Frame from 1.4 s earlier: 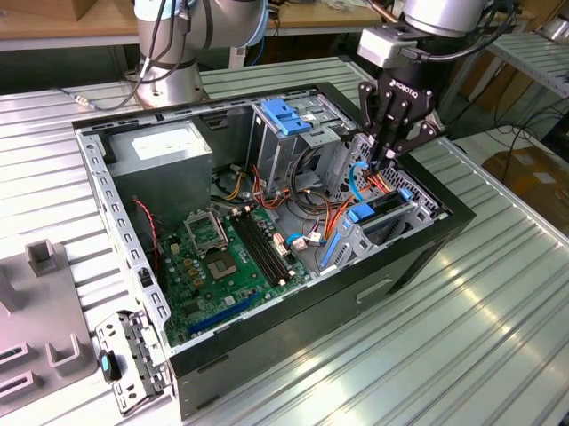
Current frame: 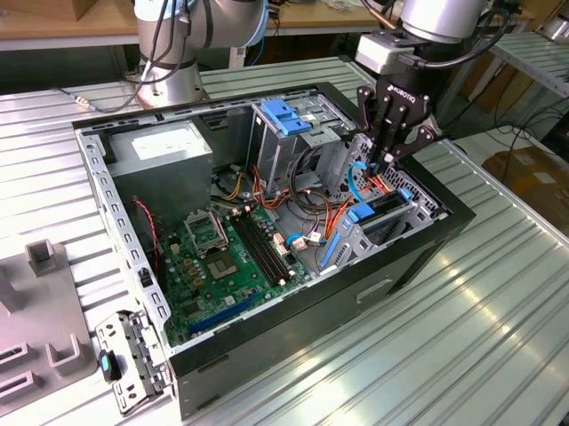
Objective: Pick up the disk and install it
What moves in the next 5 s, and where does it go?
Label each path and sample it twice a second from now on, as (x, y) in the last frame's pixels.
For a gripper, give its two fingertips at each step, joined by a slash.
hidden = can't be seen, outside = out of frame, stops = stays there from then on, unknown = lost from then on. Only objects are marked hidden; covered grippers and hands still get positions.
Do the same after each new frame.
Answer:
gripper: (375, 164)/(380, 169) (376, 166)/(379, 169) (375, 167)/(378, 169) (377, 170)/(380, 173) (384, 178)/(387, 181) (388, 184)/(392, 186) (388, 185)/(391, 188) (389, 186)/(392, 189) (389, 187)/(392, 190) stops

